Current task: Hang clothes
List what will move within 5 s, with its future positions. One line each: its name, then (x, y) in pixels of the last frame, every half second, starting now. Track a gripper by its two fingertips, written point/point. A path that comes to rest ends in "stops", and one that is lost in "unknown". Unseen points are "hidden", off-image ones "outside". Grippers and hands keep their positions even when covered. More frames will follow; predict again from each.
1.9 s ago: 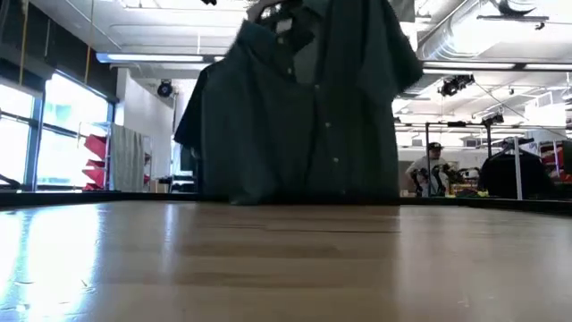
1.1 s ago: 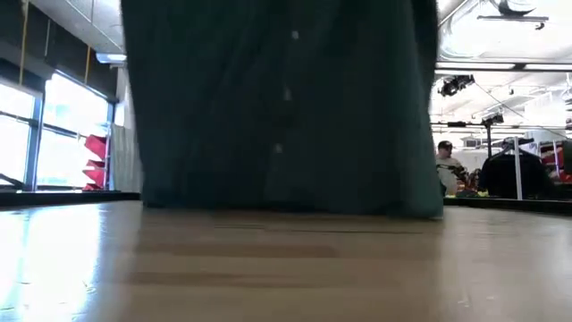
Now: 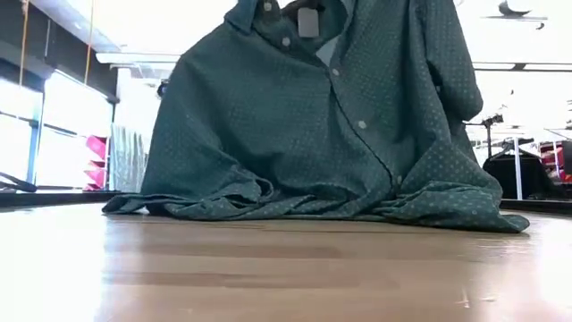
green patterned shirt: (317, 125) (324, 126) (323, 122) (322, 117) (316, 114) (303, 118) (288, 125) (273, 133) (264, 127) (255, 121) (243, 119)
black hanger: (317, 13) (320, 18) hidden hidden hidden (286, 21) (291, 33) (299, 54) (299, 45) (299, 36) (285, 38)
left gripper: outside (244, 18)/(267, 12) outside outside outside outside outside (299, 40)/(273, 38) (297, 32)/(271, 30) (295, 24)/(270, 22) (282, 17)/(263, 14)
right gripper: outside outside outside outside outside (410, 48)/(425, 58) (389, 38)/(399, 45) (353, 21)/(357, 24) (357, 22)/(361, 25) (360, 23)/(364, 26) (378, 74)/(386, 77)

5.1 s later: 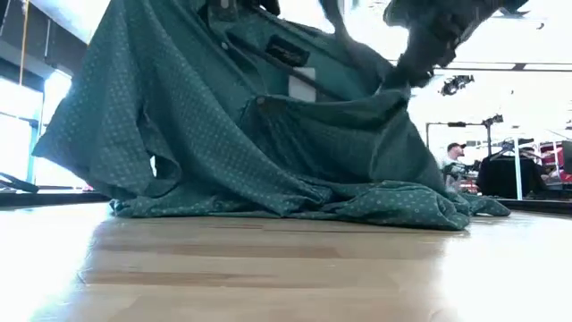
green patterned shirt: (240, 118) (231, 122) (227, 121) (224, 120) (218, 115) (212, 111) (205, 107) (189, 111) (169, 121) (165, 135) (171, 151)
black hanger: (282, 38) (266, 31) (267, 35) (270, 35) (272, 20) (283, 10) (287, 3) (285, 4) (282, 7) (295, 10) (317, 13)
left gripper: (278, 15)/(261, 13) (264, 17)/(248, 13) (266, 20)/(249, 16) (269, 20)/(250, 18) (265, 23)/(250, 26) outside outside outside outside outside outside
right gripper: (382, 87)/(391, 90) (398, 97)/(400, 102) (373, 39)/(376, 58) (361, 75)/(373, 90) (390, 75)/(396, 85) (394, 70)/(398, 78) (392, 64)/(396, 70) outside outside outside outside

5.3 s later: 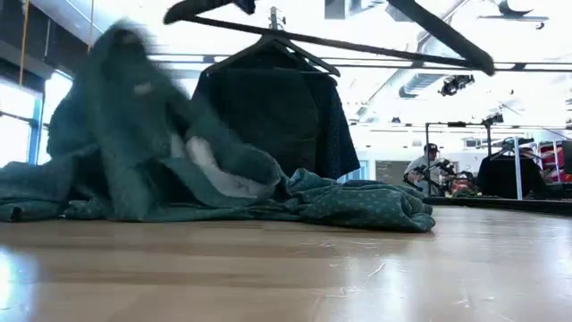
green patterned shirt: (174, 161) (197, 190) (197, 190) (121, 191) (122, 190) stops
black hanger: (331, 15) (472, 50) (478, 34) (465, 86) (468, 134) (472, 183) (473, 212) stops
black hanger: (273, 53) (273, 53) (273, 53) (273, 53) (273, 53) (273, 53) (273, 53) (273, 53) (273, 53) (274, 48) (279, 37)
left gripper: (252, 14)/(240, 5) (223, 66)/(229, 61) (297, 179)/(320, 176) (207, 174)/(232, 177) (227, 125)/(243, 124) (246, 76)/(254, 71) (255, 49)/(258, 41) (249, 54)/(252, 45) (243, 59)/(245, 49) (241, 55)/(243, 45) (245, 39)/(245, 32)
right gripper: outside (429, 22)/(439, 38) (445, 5)/(453, 17) (433, 61)/(440, 64) (451, 101)/(466, 104) (468, 141)/(492, 144) (461, 154)/(488, 158) (416, 127)/(440, 133) (372, 100)/(392, 108) (344, 84)/(361, 93) (340, 83)/(357, 92)

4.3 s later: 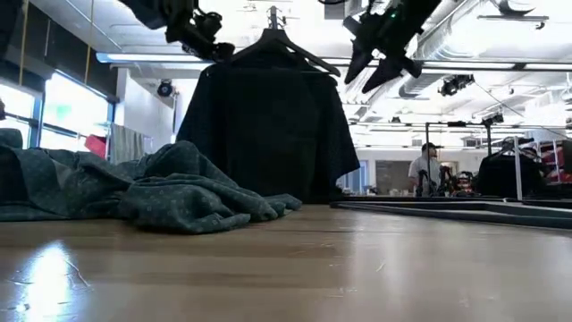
green patterned shirt: (125, 188) (125, 188) (125, 188) (125, 188) (125, 188) (125, 188) (123, 188) (112, 189) (104, 191) (112, 192) (116, 192)
dark denim jeans: (271, 134) (271, 129) (271, 125) (271, 120) (279, 104) (292, 93) (312, 88) (337, 95) (359, 101) (369, 104) (376, 106)
black hanger: (273, 53) (277, 42) (282, 31) (286, 20) (317, 1) (354, 0) (371, 0) hidden hidden hidden (380, 0)
navy patterned shirt: (269, 127) (264, 126) (259, 125) (254, 123) (267, 124) (281, 125) (273, 125) stops
left gripper: (240, 62)/(241, 51) (243, 46)/(244, 37) (247, 30)/(247, 24) (250, 13)/(250, 10) outside outside outside outside outside outside (285, 41)/(292, 17)
right gripper: (346, 84)/(363, 93) (342, 83)/(359, 92) (338, 82)/(355, 91) (333, 81)/(350, 90) outside outside outside outside outside outside outside

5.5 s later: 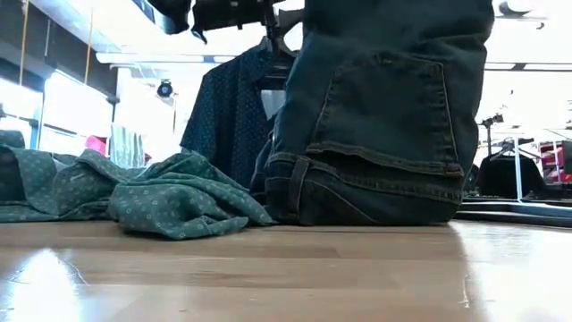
dark denim jeans: (377, 106) (376, 105) (381, 110) (382, 110) (381, 107) (363, 98) (329, 91) (320, 96) (314, 102) (317, 106) (314, 98)
black hanger: (380, 1) (377, 0) (378, 0) (383, 2) (386, 4) hidden (368, 0) (367, 0) (364, 0) (359, 1) (383, 22)
left gripper: (290, 52)/(301, 18) (277, 45)/(295, 6) (272, 47)/(302, 9) (312, 21)/(304, 2) (316, 27)/(310, 7) outside outside outside outside (308, 12)/(308, 3) outside

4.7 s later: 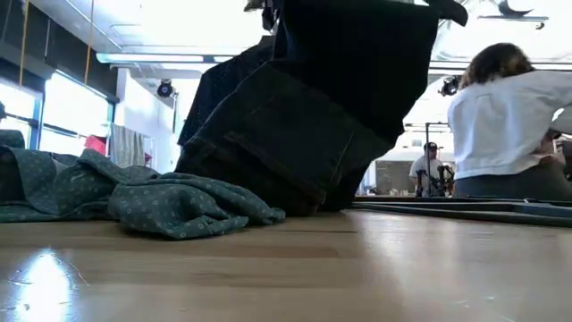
green patterned shirt: (118, 194) (118, 194) (118, 194) (118, 194) (114, 197) (109, 201) stops
dark denim jeans: (317, 106) (312, 92) (295, 29) (83, 17) (69, 70) (115, 135) (142, 158) (147, 156) stops
black hanger: (359, 1) (399, 36) (403, 64) (418, 96) (429, 130) (439, 163) (448, 174) (459, 192) (465, 205) stops
left gripper: (308, 11)/(308, 4) outside outside outside outside (172, 132)/(181, 132) (169, 109)/(178, 108) (205, 46)/(214, 43) (224, 24)/(230, 12) (224, 59)/(228, 41) (230, 94)/(234, 77)
right gripper: outside outside (372, 63)/(378, 66) (385, 79)/(391, 83) (396, 106)/(403, 110) (407, 134)/(414, 138) (434, 150)/(450, 149) (433, 127)/(451, 132) (418, 109)/(434, 119) (411, 106)/(432, 118) (406, 104)/(432, 119)

